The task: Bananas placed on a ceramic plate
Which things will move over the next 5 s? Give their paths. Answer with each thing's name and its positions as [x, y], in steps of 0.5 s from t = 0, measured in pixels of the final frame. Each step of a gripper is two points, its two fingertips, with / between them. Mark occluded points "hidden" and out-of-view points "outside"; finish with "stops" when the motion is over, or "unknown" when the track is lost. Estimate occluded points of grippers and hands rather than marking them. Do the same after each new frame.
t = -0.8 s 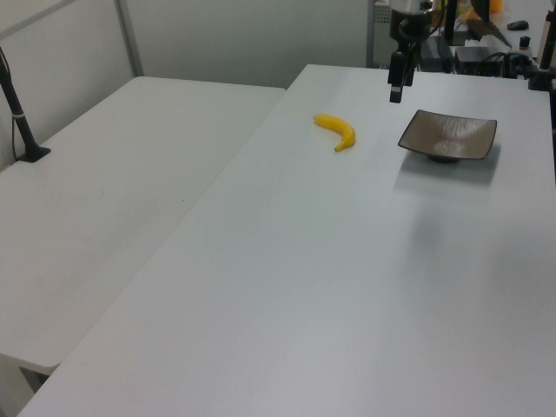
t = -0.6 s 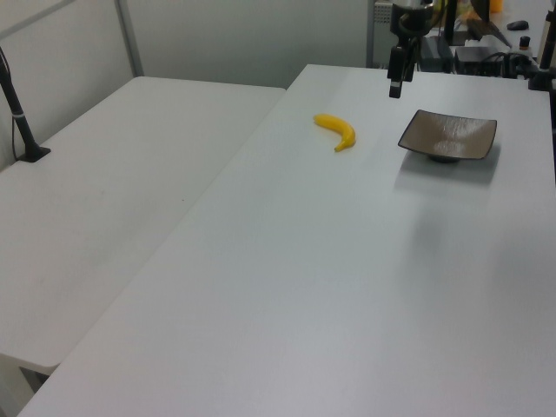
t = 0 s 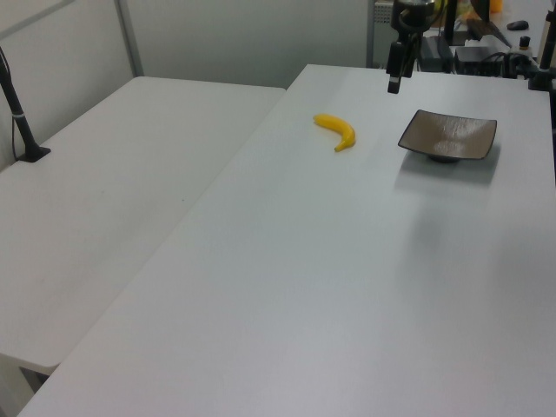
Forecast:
yellow banana: [340, 129] [340, 129] [340, 129] [340, 129] [340, 129] [340, 129] [342, 123] [348, 116] [377, 112] [421, 115] [443, 129]
black robot gripper: [393, 92]/[407, 76] [365, 88]/[385, 76] [357, 91]/[384, 82] [339, 108]/[368, 101] [329, 127]/[358, 121] [330, 136]/[351, 129] [337, 128]/[353, 121] [348, 120]/[359, 114] [379, 116]/[387, 108] [424, 118]/[431, 108] [440, 118]/[448, 106]

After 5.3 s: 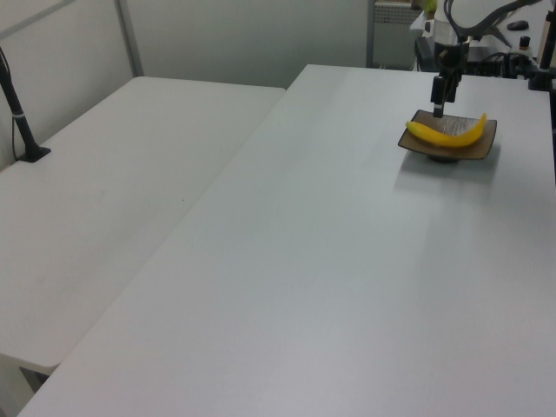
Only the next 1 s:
black robot gripper: [438, 116]/[449, 102] [407, 92]/[422, 76] [388, 96]/[402, 79]

